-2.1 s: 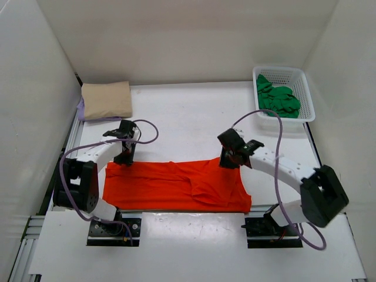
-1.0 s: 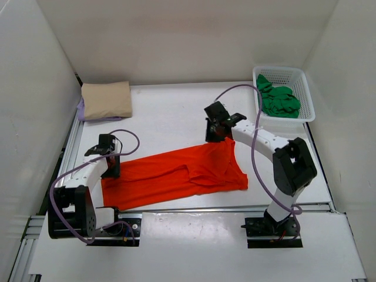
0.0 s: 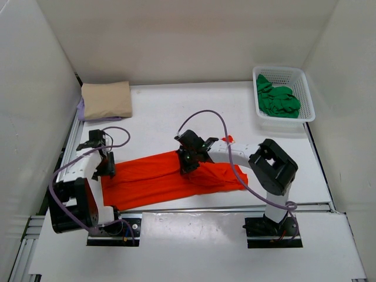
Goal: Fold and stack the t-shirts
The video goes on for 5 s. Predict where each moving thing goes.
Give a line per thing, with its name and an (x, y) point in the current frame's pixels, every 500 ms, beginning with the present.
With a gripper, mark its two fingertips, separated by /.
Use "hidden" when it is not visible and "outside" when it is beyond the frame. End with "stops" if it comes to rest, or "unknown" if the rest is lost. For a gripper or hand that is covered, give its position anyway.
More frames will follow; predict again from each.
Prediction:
red t-shirt: (176, 175) (175, 175) (172, 168) (168, 144) (170, 143) (171, 143) (171, 143) (178, 147) (187, 153) stops
robot's left gripper: (97, 179)/(111, 177) (97, 167)/(112, 164) (89, 169)/(105, 165) (88, 171)/(104, 167) (88, 166)/(104, 162) (74, 173)/(98, 165) (73, 182)/(98, 173) (77, 172)/(103, 165) (90, 123)/(112, 120) (147, 161)/(163, 168) (149, 195)/(160, 200)
robot's right gripper: (181, 173)/(181, 173) (212, 171)/(212, 171) (220, 169)/(220, 169) (210, 108)/(210, 108) (205, 100)/(215, 103) (189, 185)/(201, 187) (161, 190)/(171, 195) (181, 200)/(181, 200) (204, 200)/(214, 204) (207, 198)/(219, 203) (200, 199)/(213, 203)

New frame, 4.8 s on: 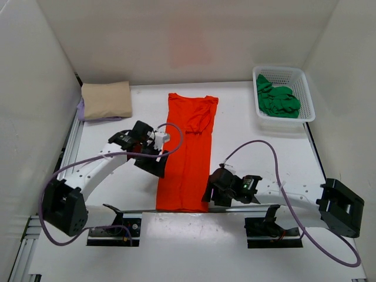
red t-shirt: (187, 153) (187, 153) (188, 153) (189, 147) (190, 134) (189, 132) (189, 130) (189, 130) (189, 131) (189, 136) (190, 149)
robot's left gripper: (151, 170)/(164, 177) (150, 205)/(162, 208) (158, 206)/(160, 207) (165, 193)/(166, 193) (168, 142)/(168, 142) (168, 136)/(169, 136) (157, 126)/(172, 128) (148, 152)/(163, 153) (161, 157)/(165, 158) (161, 170)/(164, 170) (157, 160)/(172, 175)
robot's right gripper: (202, 200)/(215, 203) (201, 200)/(212, 204) (198, 203)/(208, 206) (206, 201)/(206, 201) (211, 151)/(211, 151) (209, 137)/(209, 137) (212, 128)/(220, 132) (208, 156)/(217, 161) (203, 161)/(207, 163) (209, 168)/(209, 168) (218, 193)/(218, 193)

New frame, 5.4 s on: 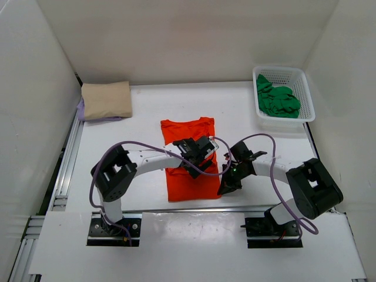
robot's left gripper: (181, 156)/(193, 171) (183, 159)/(196, 174) (180, 150)/(193, 164) (167, 129)/(182, 140) (160, 120)/(179, 129) (166, 166)/(175, 173) (161, 157)/(172, 162) (160, 157)/(170, 162) (159, 158)/(170, 163) (157, 139)/(168, 144) (162, 164)/(168, 168)
robot's right gripper: (218, 194)/(218, 194) (218, 194)/(218, 194) (218, 194)/(218, 194) (218, 194)/(218, 194) (215, 192)/(223, 194) (220, 176)/(220, 176) (197, 141)/(197, 141) (200, 149)/(200, 149) (205, 153)/(205, 153) (209, 134)/(210, 135) (216, 166)/(220, 167)

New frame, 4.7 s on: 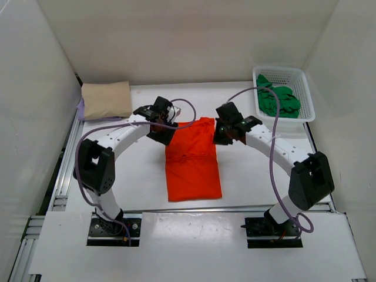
red t-shirt: (191, 160) (191, 160) (191, 160) (191, 160) (191, 160) (190, 149) (190, 140) (189, 136) (189, 132) stops
robot's left gripper: (158, 140)/(169, 145) (154, 176)/(163, 183) (160, 171)/(173, 181) (164, 197)/(173, 202) (170, 199)/(171, 199) (168, 175)/(169, 175) (163, 134)/(164, 134) (160, 119)/(161, 119) (148, 114)/(158, 114) (165, 111)/(174, 113) (158, 114)/(168, 116)
robot's right gripper: (213, 142)/(214, 142) (213, 175)/(224, 177) (215, 189)/(228, 192) (212, 194)/(223, 198) (215, 195)/(216, 195) (213, 173)/(213, 173) (215, 134)/(215, 134) (210, 115)/(210, 115) (213, 108)/(219, 112) (204, 113)/(204, 113) (212, 115)/(212, 115)

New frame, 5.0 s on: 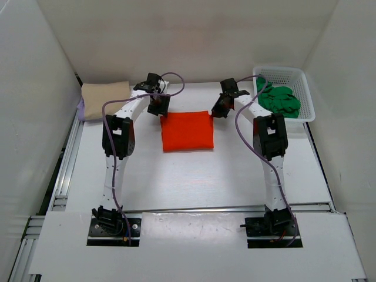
red t-shirt: (187, 131) (188, 131) (188, 132) (181, 128) (160, 114) (140, 100) (121, 95) (112, 97) stops
robot's left gripper: (158, 114)/(168, 116) (153, 119)/(168, 121) (162, 138)/(175, 138) (168, 135)/(169, 135) (139, 110)/(140, 111) (124, 85)/(126, 85) (101, 85)/(102, 84) (81, 98)/(94, 96) (77, 97)/(96, 95) (82, 97)/(104, 93) (82, 95)/(104, 92)
robot's right gripper: (212, 115)/(212, 115) (212, 120)/(215, 122) (210, 140)/(216, 143) (210, 142)/(216, 145) (219, 135)/(226, 138) (223, 141)/(230, 144) (226, 144)/(233, 146) (226, 143)/(233, 146) (230, 110)/(239, 114) (272, 83)/(280, 92) (274, 97)/(274, 100)

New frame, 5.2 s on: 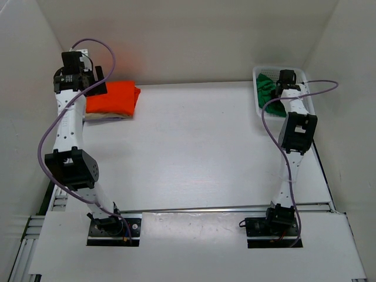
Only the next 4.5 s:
green t-shirt: (276, 98) (238, 102) (202, 111) (173, 140) (171, 142) (171, 150) (172, 159) (173, 166) stops
robot's left gripper: (80, 94)/(102, 90) (85, 103)/(108, 100) (87, 119)/(111, 117) (126, 140)/(147, 146) (172, 159)/(185, 173) (178, 167)/(179, 168) (155, 159)/(156, 160) (153, 169)/(154, 169) (149, 170)/(150, 170) (149, 171)/(149, 172)
robot's right gripper: (274, 98)/(274, 98) (275, 20)/(276, 21) (198, 72)/(210, 77) (207, 140)/(223, 144) (209, 124)/(222, 131) (209, 114)/(221, 121) (191, 119)/(205, 123) (181, 127)/(196, 130) (202, 130)/(214, 132) (209, 133)/(218, 132)

